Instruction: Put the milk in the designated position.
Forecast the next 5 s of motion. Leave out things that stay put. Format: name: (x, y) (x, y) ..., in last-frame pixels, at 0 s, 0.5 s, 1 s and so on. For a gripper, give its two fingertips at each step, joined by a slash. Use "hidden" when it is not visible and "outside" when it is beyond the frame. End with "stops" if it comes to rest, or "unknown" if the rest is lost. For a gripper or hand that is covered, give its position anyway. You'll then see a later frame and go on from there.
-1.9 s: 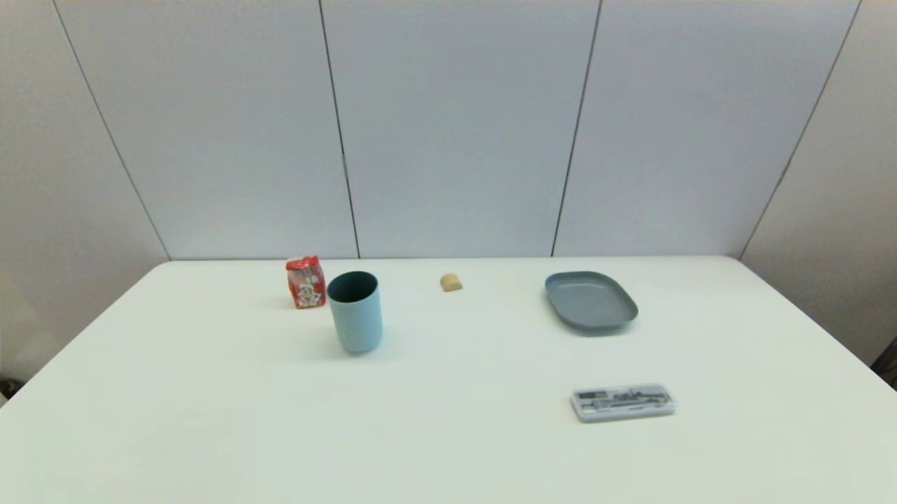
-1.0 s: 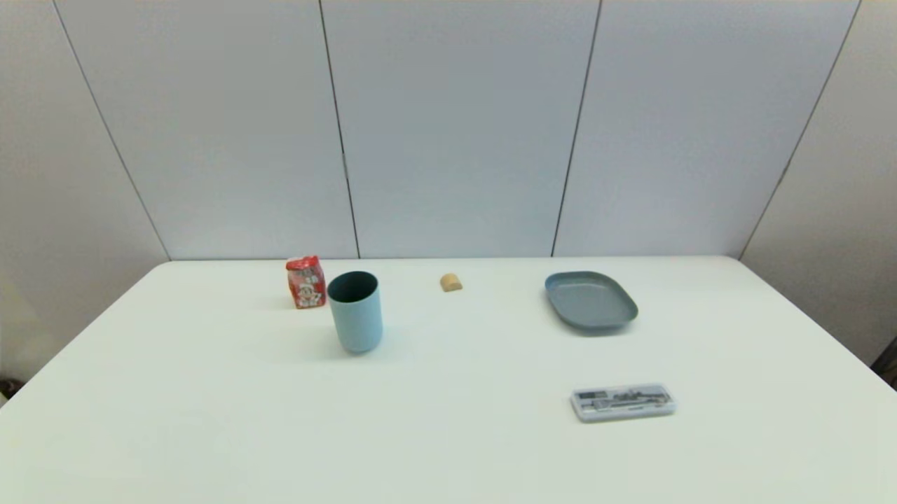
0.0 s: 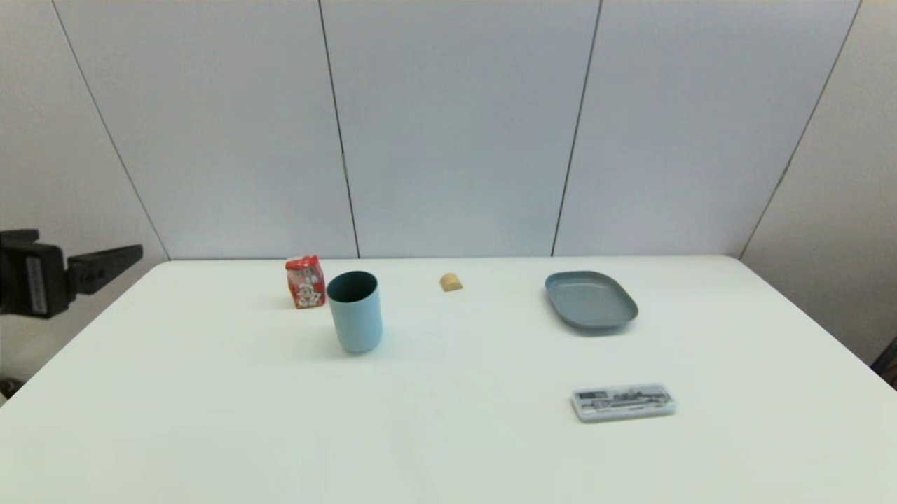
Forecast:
robot's left gripper: (32, 251)/(133, 264) (151, 191)/(202, 228) (205, 224)/(220, 268) (244, 242)/(246, 283) (286, 258)/(286, 296) (302, 265)/(301, 300) (313, 272)/(313, 303) (310, 260)/(316, 289) (310, 260)/(316, 289) (311, 267)/(315, 289) (312, 274)/(313, 280)

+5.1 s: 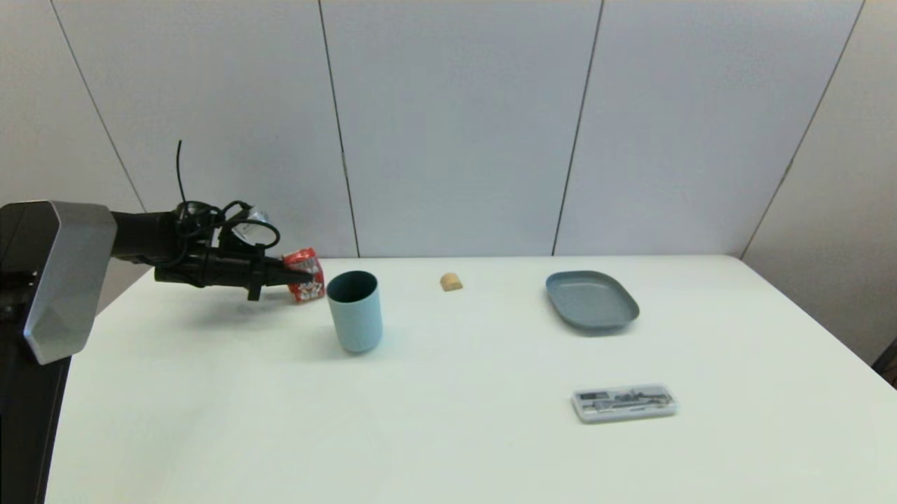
red milk carton: (304, 276) (300, 264) (293, 224) (329, 193) (372, 201) (398, 214) hidden hidden hidden hidden hidden
robot's left gripper: (312, 274)/(313, 279) (308, 263)/(308, 268) (301, 221)/(302, 226) (339, 187)/(341, 193) (378, 203)/(385, 207) (396, 213)/(409, 214) (403, 254)/(418, 252) (415, 279)/(428, 277) (428, 306)/(441, 305) (424, 317)/(435, 317) (421, 313)/(433, 313)

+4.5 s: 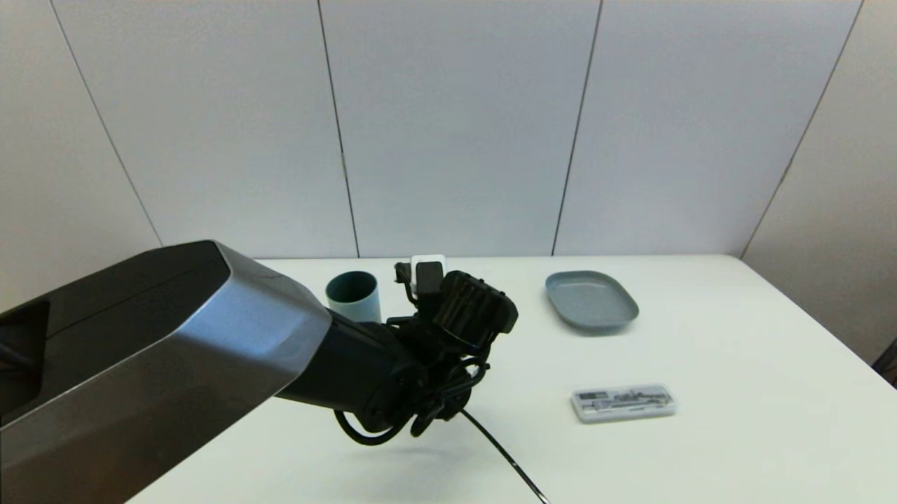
robot's left gripper: (424, 317)/(435, 317) (421, 313)/(432, 312) (416, 301)/(427, 301) (414, 302)/(428, 301) (401, 303)/(444, 302) (387, 300)/(443, 300) (373, 281)/(438, 282) (396, 258)/(468, 262) (352, 238)/(437, 259) (257, 214)/(333, 240) (65, 201)/(164, 226)

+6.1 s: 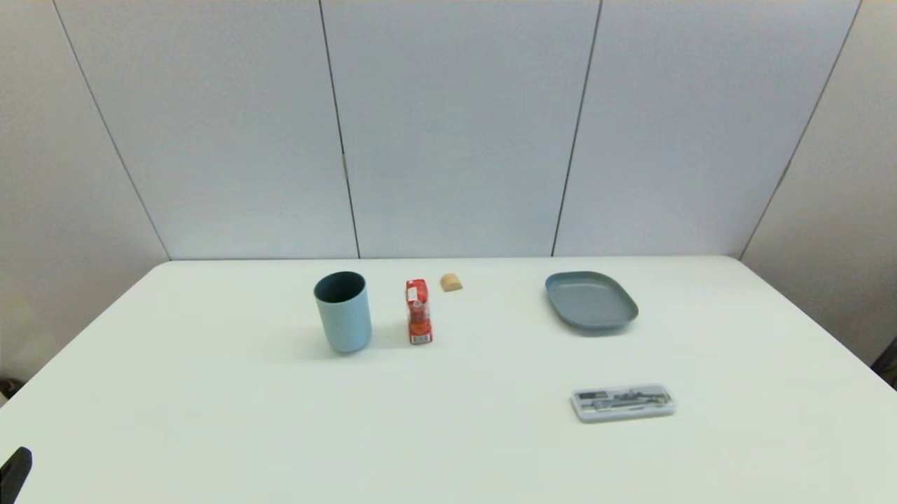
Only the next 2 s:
robot's left gripper: outside/(31, 457) outside outside outside outside

